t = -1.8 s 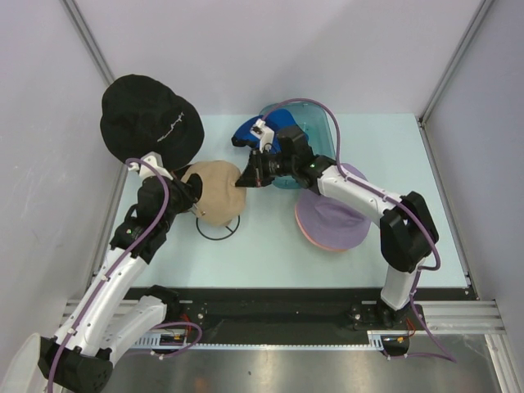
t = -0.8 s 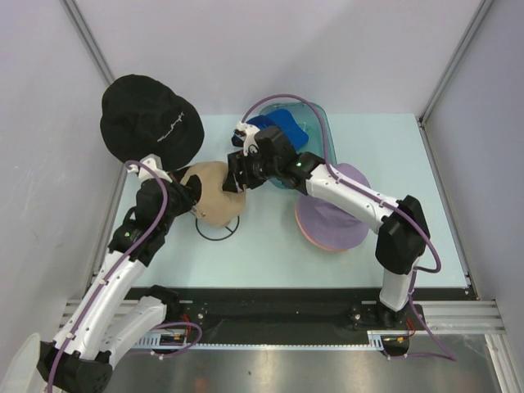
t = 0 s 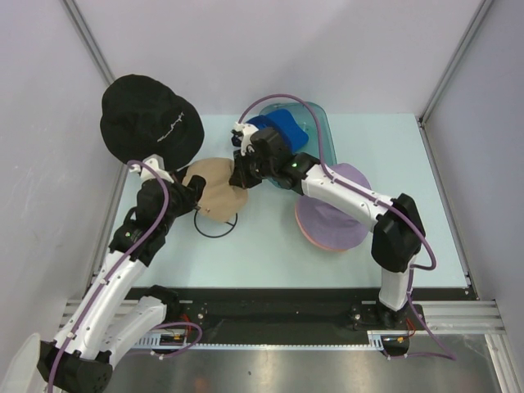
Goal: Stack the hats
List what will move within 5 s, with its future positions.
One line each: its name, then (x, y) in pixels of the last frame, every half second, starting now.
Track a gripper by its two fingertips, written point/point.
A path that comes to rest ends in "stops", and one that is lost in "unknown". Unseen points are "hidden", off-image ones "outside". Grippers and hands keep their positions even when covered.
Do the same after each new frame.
robot's left gripper: (193, 191)/(193, 191) (192, 191)/(192, 191) (187, 198)/(187, 198) (185, 207)/(185, 207) (188, 219)/(188, 219) (193, 223)/(193, 223) (193, 223)/(193, 223) (184, 225)/(192, 215) (176, 230)/(186, 217) (175, 228)/(185, 217) (188, 211)/(191, 208)
robot's right gripper: (233, 181)/(233, 181) (235, 174)/(235, 174) (229, 172)/(229, 172) (220, 175)/(220, 175) (210, 187)/(210, 187) (203, 193)/(210, 184) (234, 154)/(253, 142) (257, 141)/(277, 138) (256, 147)/(275, 146) (268, 150)/(268, 150) (279, 138)/(279, 138)

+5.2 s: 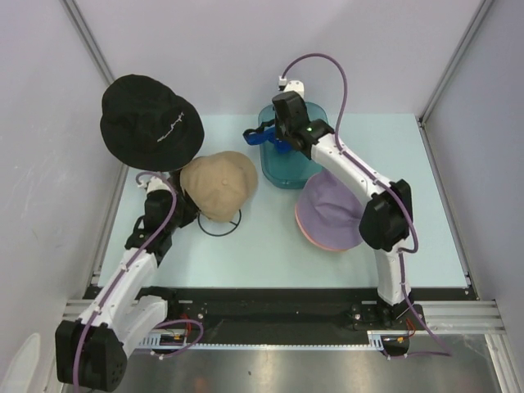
tan cap: (219, 184) (228, 179) (234, 178) (235, 182) stops
blue cap: (274, 136) (279, 138) (280, 138) (274, 140) (266, 148) (265, 168) (264, 170) stops
black wire hat stand: (219, 206) (230, 202) (238, 200) stops
robot's left gripper: (194, 207)/(197, 206) (214, 205)/(217, 205) (206, 207)/(225, 202) (193, 210)/(215, 202) (184, 174)/(208, 174) (220, 122)/(241, 129) (219, 126)/(241, 136) (240, 128)/(261, 139) (241, 125)/(264, 138) (241, 131)/(264, 146) (257, 127)/(268, 134)
robot's right gripper: (283, 128)/(283, 128) (288, 118)/(288, 118) (302, 94)/(302, 94) (289, 102)/(289, 102) (279, 114)/(279, 114) (279, 129)/(279, 129) (279, 134)/(279, 134) stops

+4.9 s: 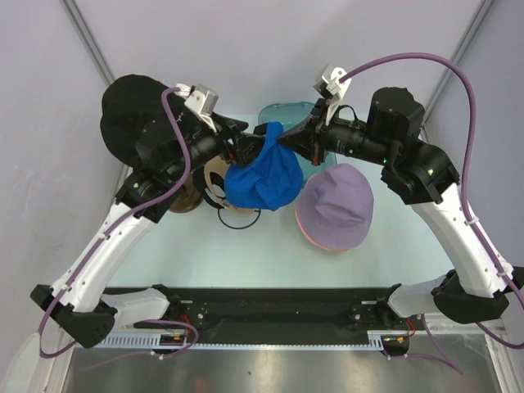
blue cap: (264, 173) (273, 172) (268, 169) (251, 176) (247, 181) (245, 184) stops
robot's left gripper: (249, 125)/(269, 138) (263, 132)/(263, 132) (238, 156)/(238, 156) (205, 179)/(205, 179) (200, 178)/(200, 178) (198, 162)/(198, 162) (200, 159)/(200, 159) (197, 162)/(197, 162) (202, 174)/(202, 174) stops
robot's right gripper: (277, 138)/(277, 138) (288, 135)/(288, 135) (272, 130)/(272, 130) (232, 139)/(232, 139) (219, 135)/(238, 124) (272, 160)/(290, 153) (265, 179)/(278, 170) (261, 167)/(267, 164) (252, 152)/(260, 148) (255, 164)/(265, 156) (250, 167)/(256, 163)

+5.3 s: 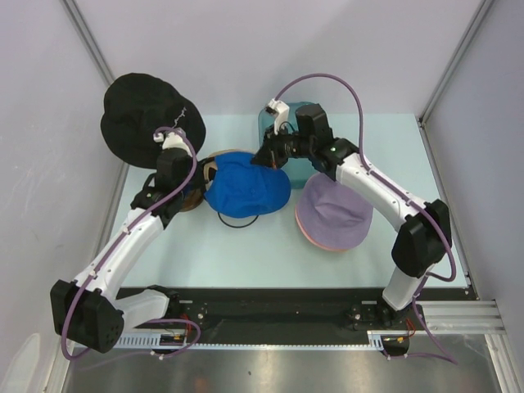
blue cap: (246, 185) (244, 175) (243, 175) (241, 175) (241, 176) (238, 179) (228, 181) (233, 175) (240, 171) (239, 172) (235, 181)
black bucket hat: (152, 122) (151, 120) (151, 121) (151, 121) (151, 121) (151, 121) (151, 121) (153, 112) (156, 105) stops
mannequin head on wooden base: (163, 147) (162, 146) (162, 147) (162, 147) (162, 147) (162, 147) (162, 147) (165, 140) (168, 135) stops
robot's left gripper: (201, 171)/(201, 171) (198, 167)/(198, 167) (194, 185)/(194, 185) (198, 197)/(198, 197) (203, 205)/(203, 205) (204, 205)/(204, 205) (197, 201)/(197, 201) (202, 191)/(202, 191) (204, 184)/(204, 184) stops
robot's right gripper: (252, 161)/(252, 161) (241, 141)/(241, 141) (237, 144)/(238, 144) (236, 148)/(255, 139) (248, 169)/(265, 160) (250, 178)/(266, 172) (242, 194)/(257, 187) (230, 214)/(243, 204) (265, 170)/(282, 156) (259, 144)/(281, 141) (257, 176)/(280, 167)

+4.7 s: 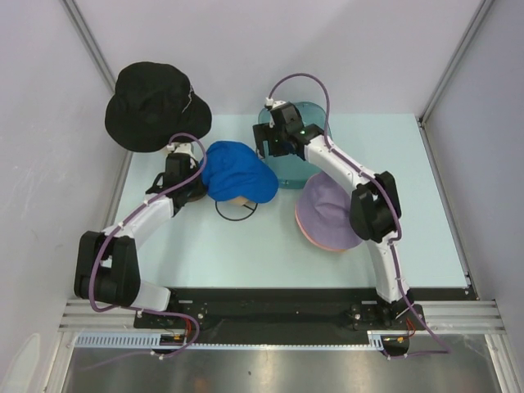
tan cap: (236, 175) (230, 190) (229, 194) stops
blue cap: (238, 173) (232, 188) (234, 193) (232, 194) stops
black wire hat stand: (236, 192) (229, 202) (227, 207) (227, 210) stops
robot's left gripper: (204, 186)/(204, 186) (202, 185)/(202, 185) (203, 182)/(203, 182) (196, 189)/(196, 189) (186, 189)/(186, 189) (188, 191)/(188, 191) (190, 191)/(190, 191) stops
robot's right gripper: (257, 155)/(280, 151) (258, 184)/(281, 175) (267, 189)/(292, 180) (254, 207)/(277, 200) (247, 222)/(271, 222) (258, 225)/(280, 230) (251, 218)/(271, 222) (253, 225)/(264, 227) (252, 223)/(261, 224) (236, 204)/(256, 199) (247, 201)/(253, 199)

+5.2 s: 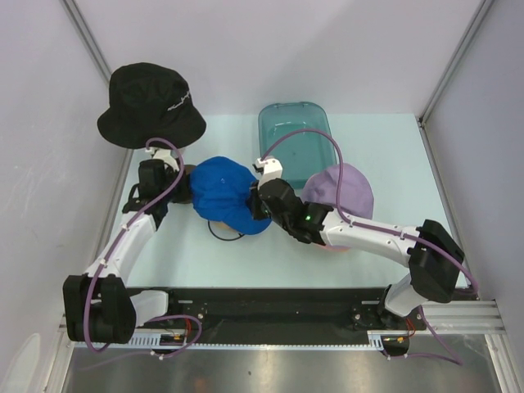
black bucket hat: (151, 107) (149, 105) (148, 102) (147, 100) stops
robot's left gripper: (193, 187)/(193, 187) (192, 182)/(192, 182) (191, 175)/(191, 175) (181, 173)/(195, 168) (174, 171)/(190, 165) (182, 171)/(198, 166) (193, 174)/(208, 169) (193, 170)/(208, 165) (187, 173)/(208, 164) (169, 171)/(195, 161) (138, 190)/(166, 176)
robot's right gripper: (248, 202)/(248, 202) (249, 207)/(249, 207) (248, 230)/(270, 219) (262, 163)/(285, 157) (245, 176)/(264, 169) (241, 174)/(256, 168) (243, 168)/(243, 168) (242, 165)/(242, 165) (241, 167)/(250, 163) (256, 145)/(275, 140) (378, 154)/(403, 162)

